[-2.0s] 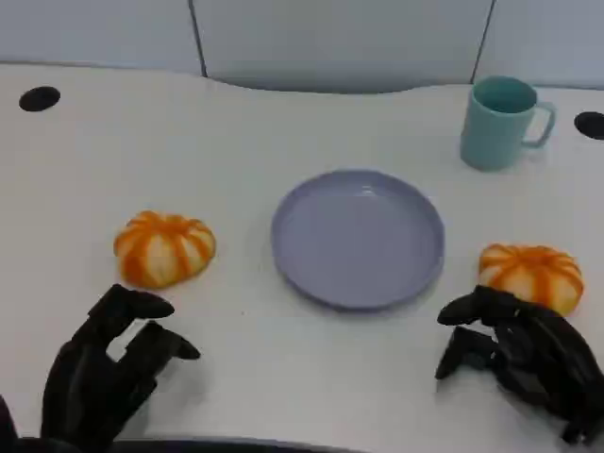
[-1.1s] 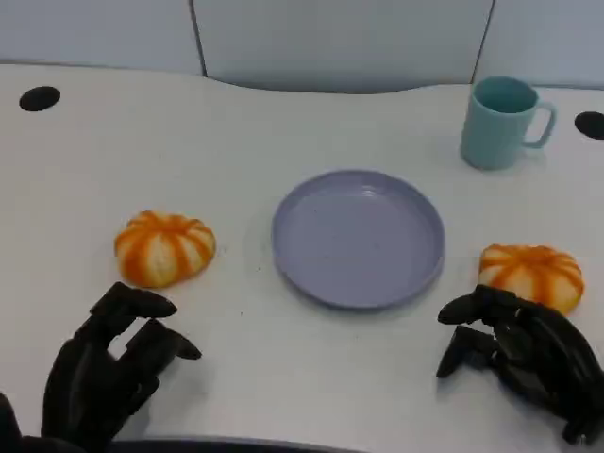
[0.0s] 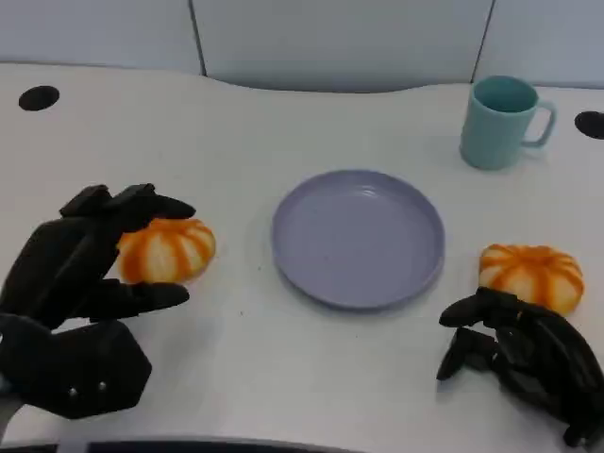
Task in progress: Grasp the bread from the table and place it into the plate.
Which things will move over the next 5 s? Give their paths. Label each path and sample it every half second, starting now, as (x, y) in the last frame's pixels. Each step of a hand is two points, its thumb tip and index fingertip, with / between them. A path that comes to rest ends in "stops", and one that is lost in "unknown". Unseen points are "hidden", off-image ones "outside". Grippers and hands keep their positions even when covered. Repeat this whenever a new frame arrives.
orange striped bread roll: (164, 249) (164, 249) (164, 249) (164, 249) (164, 249) (164, 249) (172, 254) (171, 266) (168, 259) (171, 210) (217, 178)
left black robot hand: (188, 295)/(194, 210) (162, 281)/(178, 176) (156, 280)/(174, 186) (157, 281)/(175, 199) (159, 282)/(176, 212) (160, 283)/(177, 225) (170, 285)/(190, 231) (168, 292)/(186, 242) (160, 285)/(179, 242) (159, 243)/(177, 200) (200, 215)/(222, 176)
right black robot hand: (439, 378)/(441, 322) (436, 377)/(437, 322) (436, 377)/(439, 322) (437, 380)/(439, 324) (438, 383)/(440, 327) (439, 386)/(441, 329) (439, 391)/(442, 334) (438, 396)/(441, 338) (440, 397)/(442, 340) (438, 395)/(440, 338) (436, 391)/(439, 333)

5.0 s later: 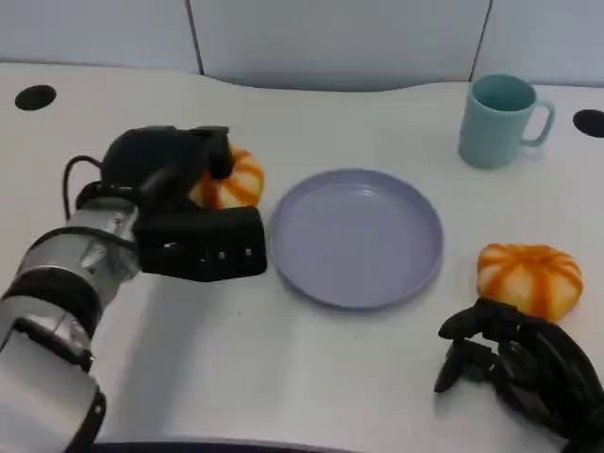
orange striped bread roll: (217, 178) (306, 171) (335, 190) (336, 216) (322, 238) (325, 243) stops
left black robot hand: (200, 215)/(222, 176) (282, 204)/(309, 163) (309, 221)/(340, 182) (320, 235)/(356, 193) (327, 238)/(364, 181) (337, 228)/(368, 157) (340, 208)/(351, 125) (294, 220)/(299, 135) (248, 251)/(254, 174) (225, 306)/(207, 260) (212, 327)/(187, 282)

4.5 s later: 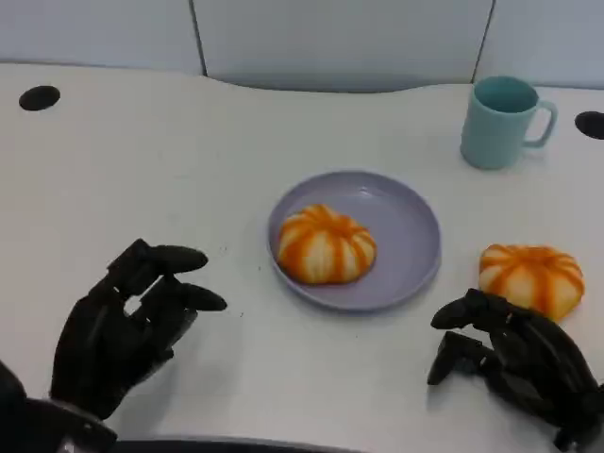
orange striped bread roll: (326, 244) (326, 244) (326, 244) (326, 244) (326, 244) (326, 244) (326, 244) (326, 244) (271, 159) (172, 234) (170, 248)
left black robot hand: (225, 306)/(207, 260) (212, 327)/(187, 282) (198, 349)/(168, 304) (192, 361)/(159, 317) (195, 361)/(163, 316) stops
human hand: outside outside outside outside outside outside outside (300, 277)/(327, 225) (253, 189)/(262, 132) (148, 260)/(166, 209) (148, 279)/(165, 224)

